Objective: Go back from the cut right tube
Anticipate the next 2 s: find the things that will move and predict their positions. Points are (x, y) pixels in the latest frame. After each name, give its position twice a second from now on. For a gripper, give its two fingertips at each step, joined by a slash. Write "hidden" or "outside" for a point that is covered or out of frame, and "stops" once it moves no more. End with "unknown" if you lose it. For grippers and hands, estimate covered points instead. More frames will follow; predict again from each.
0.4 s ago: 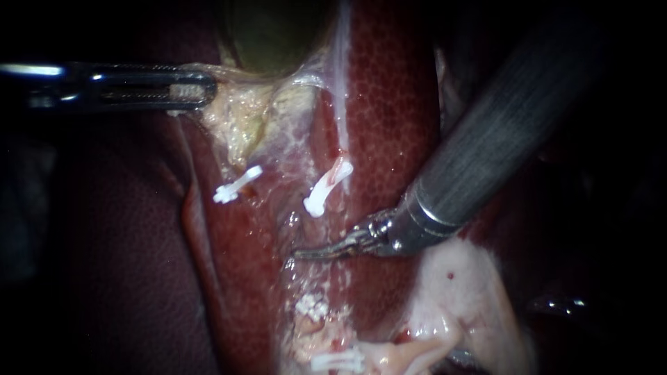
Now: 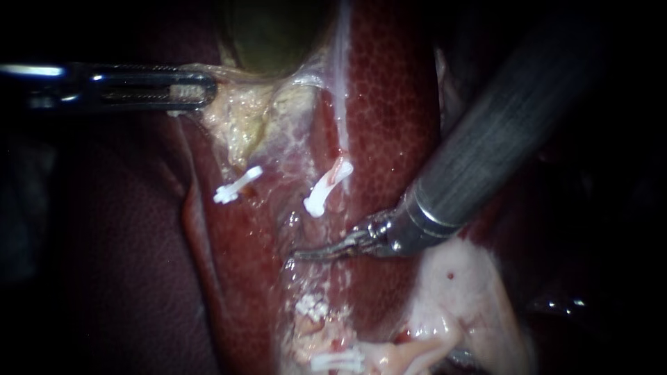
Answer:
white surgical clip: (238, 184) (238, 184) (238, 184) (238, 184) (260, 198)
left gripper: (216, 92)/(213, 84) (216, 92)/(213, 84) (216, 93)/(213, 85) (216, 93)/(213, 86) (239, 109)/(236, 100)
right gripper: (291, 252)/(291, 256) (291, 247)/(289, 275) (327, 247)/(328, 289) (370, 206)/(377, 256) (389, 187)/(398, 241)

